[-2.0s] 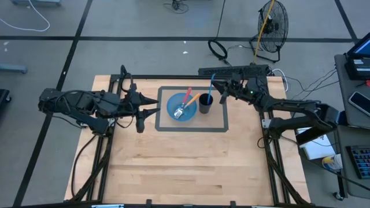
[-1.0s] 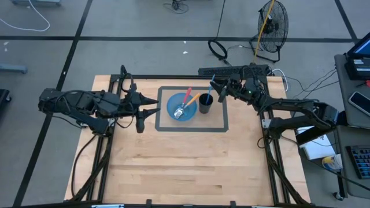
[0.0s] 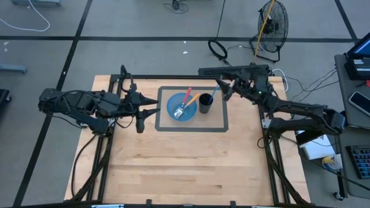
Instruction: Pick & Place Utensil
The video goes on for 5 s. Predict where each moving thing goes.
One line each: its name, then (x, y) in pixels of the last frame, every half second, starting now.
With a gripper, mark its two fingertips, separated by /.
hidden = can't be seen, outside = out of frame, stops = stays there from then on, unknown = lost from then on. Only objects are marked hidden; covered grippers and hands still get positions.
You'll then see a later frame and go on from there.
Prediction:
robot's left gripper: (159, 102)/(161, 109) (159, 102)/(161, 109) (156, 92)/(159, 97) (158, 98)/(160, 104) (159, 104)/(160, 111) (162, 100)/(161, 107) (153, 98)/(153, 104) (143, 99)/(144, 104) (139, 101)/(140, 107) (135, 105)/(135, 111) (137, 110)/(137, 115)
robot's right gripper: (216, 78)/(220, 71) (218, 73)/(223, 65) (221, 77)/(223, 69) (237, 75)/(238, 67) (243, 93)/(239, 82) (239, 97)/(235, 86) (241, 99)/(238, 88) (239, 100)/(236, 89) stops

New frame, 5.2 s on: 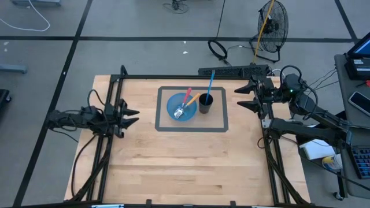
robot's left gripper: (139, 113)/(139, 119) (139, 115)/(139, 121) (140, 115)/(139, 121) (140, 115)/(139, 121) (140, 117)/(139, 123) (141, 118)/(140, 124) (142, 120)/(141, 126) (143, 121)/(142, 127) (145, 124)/(143, 130) stops
robot's right gripper: (237, 101)/(234, 91) (236, 102)/(233, 92) (244, 110)/(240, 99) (240, 119)/(236, 108) (236, 125)/(233, 115) (234, 126)/(232, 117) stops

